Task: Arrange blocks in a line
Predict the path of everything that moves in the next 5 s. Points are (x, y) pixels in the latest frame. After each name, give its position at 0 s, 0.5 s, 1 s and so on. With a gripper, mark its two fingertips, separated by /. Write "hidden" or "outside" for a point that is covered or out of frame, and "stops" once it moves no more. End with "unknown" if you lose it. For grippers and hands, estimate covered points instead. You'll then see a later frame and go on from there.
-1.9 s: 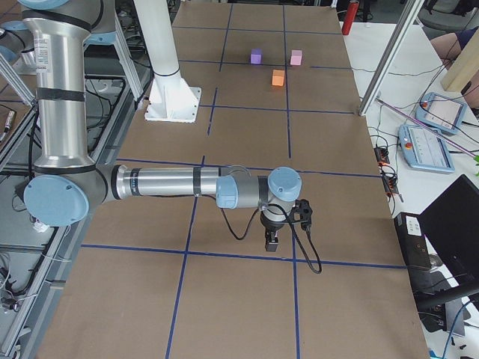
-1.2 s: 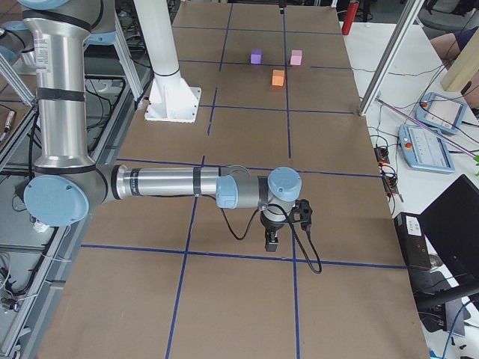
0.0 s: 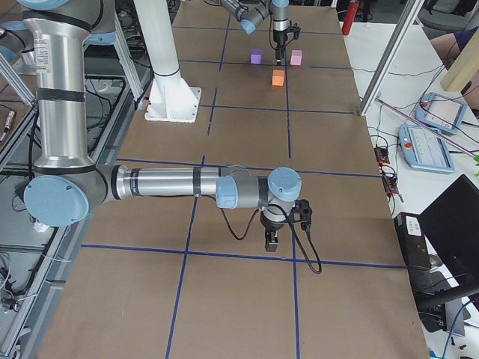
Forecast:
orange block: (278, 78) (278, 78) (278, 78) (278, 78) (278, 78) (278, 76) (280, 64) (282, 51) (281, 52) (279, 53) (278, 55)
right gripper: (278, 65)/(278, 60) (278, 70)/(278, 64) (277, 75)/(277, 68) (276, 79)/(277, 73) (277, 80)/(277, 74) (277, 80)/(278, 74) (279, 67)/(280, 61) (281, 54)/(282, 48) (280, 55)/(281, 49) stops

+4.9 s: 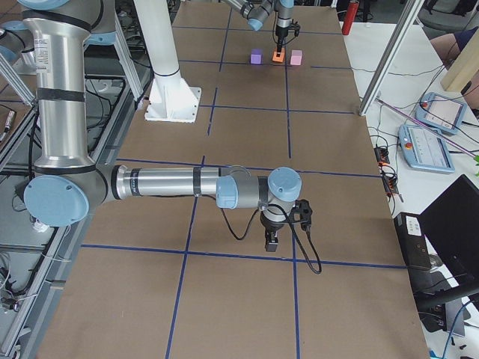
right gripper: (278, 58)/(279, 52) (278, 58)/(279, 53) (278, 59)/(279, 53) (278, 59)/(278, 54) (278, 59)/(278, 54) (278, 60)/(278, 54) (280, 57)/(280, 51) (282, 52)/(282, 47) (285, 43)/(285, 38) (291, 29)/(291, 24) outside

